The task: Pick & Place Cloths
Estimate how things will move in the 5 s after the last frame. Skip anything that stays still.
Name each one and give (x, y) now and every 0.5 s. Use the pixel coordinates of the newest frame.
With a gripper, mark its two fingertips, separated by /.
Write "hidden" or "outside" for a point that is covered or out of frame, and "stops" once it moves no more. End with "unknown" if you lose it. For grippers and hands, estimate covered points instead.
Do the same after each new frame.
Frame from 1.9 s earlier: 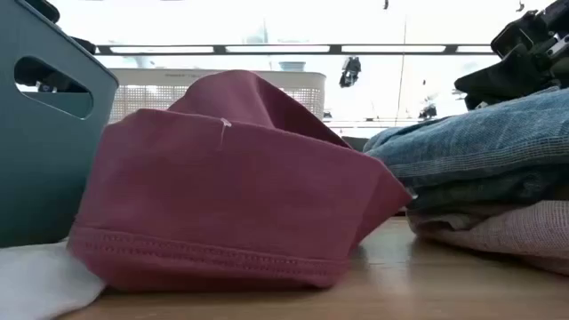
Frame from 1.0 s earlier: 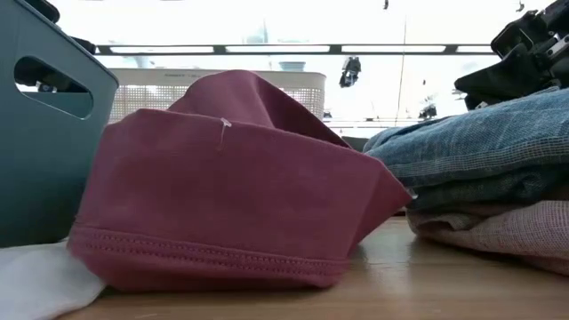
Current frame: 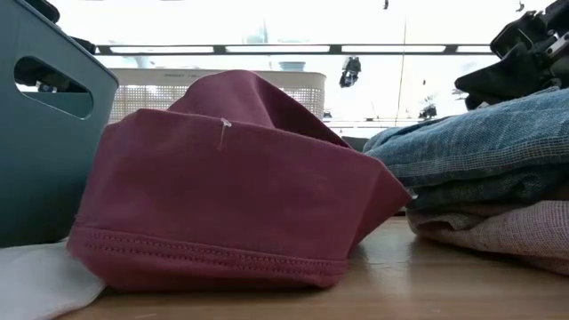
robot's right gripper: (455, 87)/(455, 87) (453, 68)/(453, 68) (447, 38)/(447, 39) outside outside outside outside outside outside outside outside

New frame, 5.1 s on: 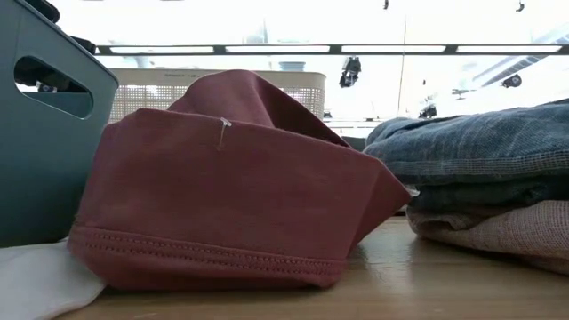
blue plaid shirt: (478, 156) (478, 151) (465, 122) (454, 96) (456, 96) (464, 112) (466, 113) (463, 101) (470, 112) (474, 145) (474, 145)
light pink button-up shirt: (502, 231) (502, 226) (505, 184) (507, 150) (507, 153) (507, 169) (507, 172) (507, 166) (505, 191) (502, 228) (502, 228)

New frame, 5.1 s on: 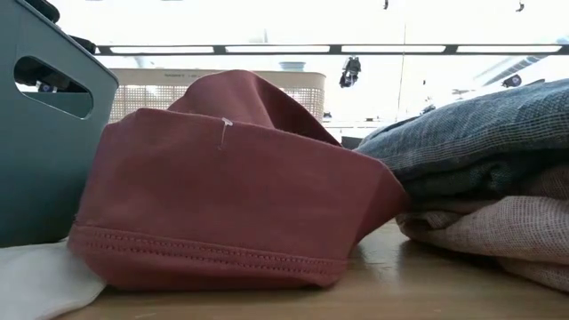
blue plaid shirt: (474, 145) (474, 145) (474, 145) (472, 144) (469, 142) (467, 132) (457, 102) (459, 103) (474, 109) (469, 103) (449, 67)
light pink button-up shirt: (502, 228) (502, 228) (502, 228) (502, 226) (502, 224) (504, 212) (511, 163) (512, 158) (510, 197) (509, 208) (507, 215)

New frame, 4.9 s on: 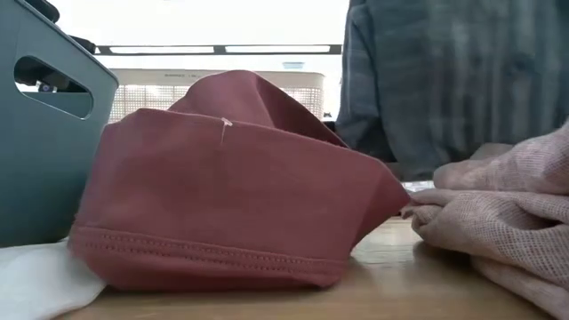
blue plaid shirt: (455, 76) (422, 31) (345, 16) (312, 35) (280, 53) (271, 65) (280, 91) (289, 107) (289, 106) (289, 100) (289, 87)
white mesh basket: (213, 142) (213, 142) (213, 142) (213, 142) (213, 142) (213, 142) (213, 142) (213, 142) (215, 141) (218, 133) (218, 116)
robot's right gripper: outside outside outside outside (225, 0)/(225, 1) (182, 26)/(183, 29) outside/(209, 10) (297, 30)/(308, 43) (314, 85)/(328, 95) (317, 89)/(318, 89) (311, 65)/(313, 66)

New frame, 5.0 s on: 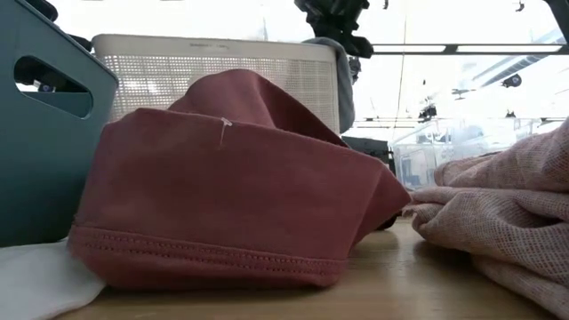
blue plaid shirt: (289, 87) (298, 107) (298, 107) (298, 107) (299, 104) (302, 84) (236, 60) hidden hidden hidden hidden
white mesh basket: (218, 116) (220, 130) stops
robot's right gripper: (311, 65)/(313, 66) (320, 75)/(322, 76) (310, 68)/(310, 68) (326, 68)/(334, 73) (334, 85)/(340, 89) (314, 53)/(314, 53) (247, 25)/(248, 27) (269, 18)/(280, 38) outside outside outside

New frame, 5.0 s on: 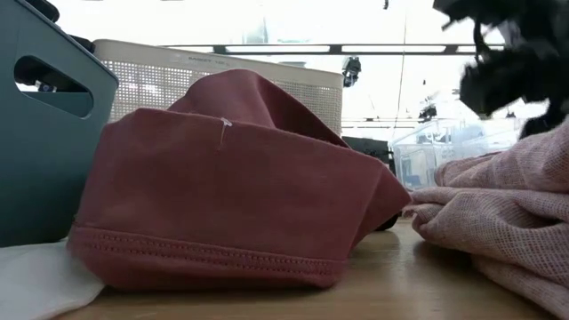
light pink button-up shirt: (507, 215) (507, 215) (504, 214) (491, 211) (471, 195) (424, 132) (378, 64) (289, 15) (219, 12) (209, 37) hidden
maroon garment: (228, 189) (228, 189) (227, 189) (222, 189) (211, 186) (174, 171) (141, 160) (167, 165) (174, 166) stops
robot's right gripper: outside outside outside outside (535, 147)/(535, 147) (438, 29)/(438, 29) outside outside outside outside (232, 80)/(233, 82)

